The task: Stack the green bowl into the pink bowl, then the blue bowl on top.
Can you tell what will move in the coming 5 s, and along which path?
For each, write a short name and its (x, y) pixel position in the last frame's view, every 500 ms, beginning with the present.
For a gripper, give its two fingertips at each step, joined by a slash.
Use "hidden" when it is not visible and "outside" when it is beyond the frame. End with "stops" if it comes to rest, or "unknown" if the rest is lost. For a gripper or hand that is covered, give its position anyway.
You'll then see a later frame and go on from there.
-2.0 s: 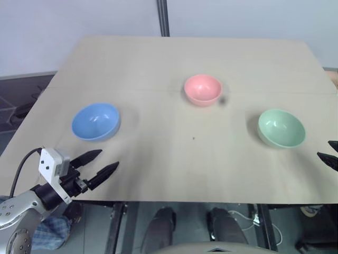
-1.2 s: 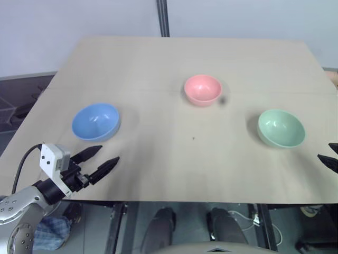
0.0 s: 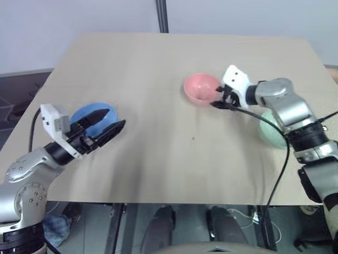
pink bowl: (203, 90) (197, 86) (201, 104) (205, 129) (195, 129) stops
green bowl: (280, 129) (280, 129) (280, 129) (280, 129) (280, 129) (280, 129) (278, 127) (283, 126) (221, 113) (199, 124) (197, 126)
left gripper: (110, 109)/(126, 120) (125, 114)/(138, 126) (126, 117)/(139, 128) (132, 120)/(143, 132) (134, 119)/(145, 132) (137, 117)/(147, 132) (155, 117)/(157, 140) (154, 117)/(157, 139) (151, 117)/(154, 138) (152, 117)/(155, 138) (145, 116)/(152, 134)
right gripper: (215, 89)/(210, 104) (201, 94)/(197, 100) (209, 113)/(205, 122) (213, 139)/(209, 148) (203, 142)/(196, 160) (239, 119)/(229, 140) (276, 136)/(266, 153) (273, 137)/(268, 143) (222, 133)/(219, 140) (204, 136)/(199, 144) (243, 101)/(236, 112)

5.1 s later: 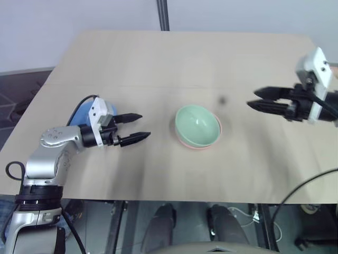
blue bowl: (93, 120) (80, 122) (78, 121) (79, 120) (79, 120) (105, 112) (150, 98) (190, 106) (196, 115) (195, 123) (195, 123)
left gripper: (143, 116)/(151, 133) (117, 116)/(133, 126) (98, 113)/(117, 123) (82, 127)/(102, 137) (84, 131)/(103, 139) (110, 126)/(124, 132) (149, 113)/(154, 121) (182, 124)/(181, 130) (187, 122)/(183, 129) (170, 98)/(169, 108) (128, 119)/(130, 126)
right gripper: (253, 93)/(247, 103) (302, 116)/(297, 127) (303, 116)/(299, 128) (298, 107)/(295, 121) (293, 105)/(290, 121) (293, 107)/(290, 124) (296, 108)/(293, 125) (297, 108)/(294, 124) (298, 106)/(295, 123) (299, 112)/(296, 128) (304, 127)/(302, 142)

